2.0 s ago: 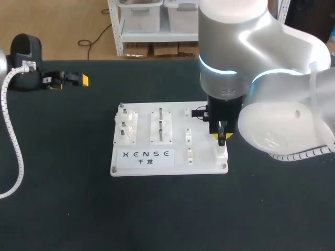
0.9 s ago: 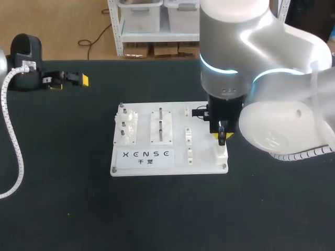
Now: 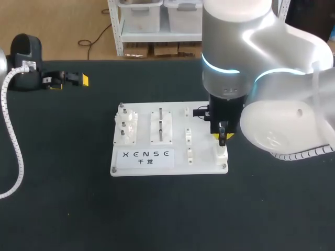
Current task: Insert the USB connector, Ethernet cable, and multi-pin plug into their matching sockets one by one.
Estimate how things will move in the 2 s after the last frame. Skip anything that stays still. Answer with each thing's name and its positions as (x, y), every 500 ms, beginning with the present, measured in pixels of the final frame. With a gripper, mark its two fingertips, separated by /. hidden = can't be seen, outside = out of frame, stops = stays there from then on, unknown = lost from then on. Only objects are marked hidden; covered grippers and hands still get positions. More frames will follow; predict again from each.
robot's right gripper: (221, 137)/(227, 137) (222, 138)/(228, 138) (222, 139)/(228, 139) (223, 140)/(229, 140) (213, 130)/(227, 130)

